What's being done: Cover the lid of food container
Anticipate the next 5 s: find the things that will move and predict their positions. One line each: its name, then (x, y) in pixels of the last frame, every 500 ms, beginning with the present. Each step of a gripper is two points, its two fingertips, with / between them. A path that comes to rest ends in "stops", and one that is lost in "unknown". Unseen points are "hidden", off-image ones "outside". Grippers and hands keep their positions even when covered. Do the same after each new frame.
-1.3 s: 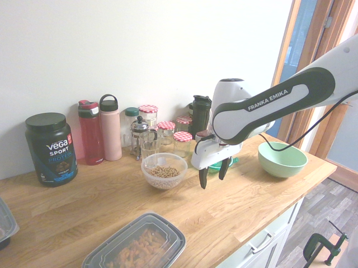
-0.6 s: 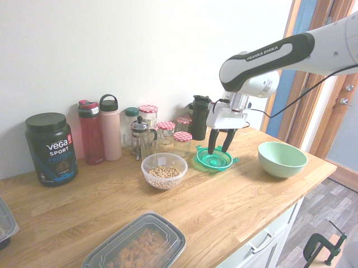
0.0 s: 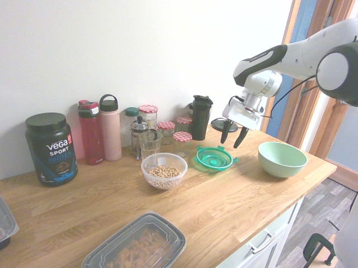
green plastic lid: (214, 159) (214, 159) (214, 159) (214, 159) (212, 160) (213, 153) (216, 142) (220, 113) (214, 115) (207, 117) (200, 121)
black two-finger gripper: (222, 143)/(235, 148) (217, 146)/(230, 153) (212, 150)/(226, 156) (216, 152)/(228, 158) (218, 155)/(225, 158) (222, 150)/(226, 152) (226, 139)/(229, 140) (230, 106)/(233, 105) (217, 107)/(220, 106) (204, 108)/(207, 107) (193, 112)/(195, 111)

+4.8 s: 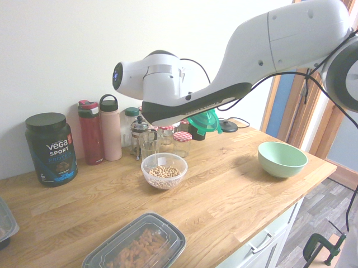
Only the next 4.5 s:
green plastic lid: (202, 118) (193, 129) (182, 142) (173, 148) (172, 150) (170, 152) (169, 155) (166, 162) (163, 168) (162, 169)
black two-finger gripper: (197, 109)/(199, 107) (186, 120)/(188, 117) (175, 132)/(177, 129) (165, 138)/(167, 135) (163, 142)/(165, 139) (161, 146)/(163, 143) (158, 150)/(159, 147) (153, 160)/(155, 155) (151, 183)/(156, 156) (153, 169)/(168, 145)

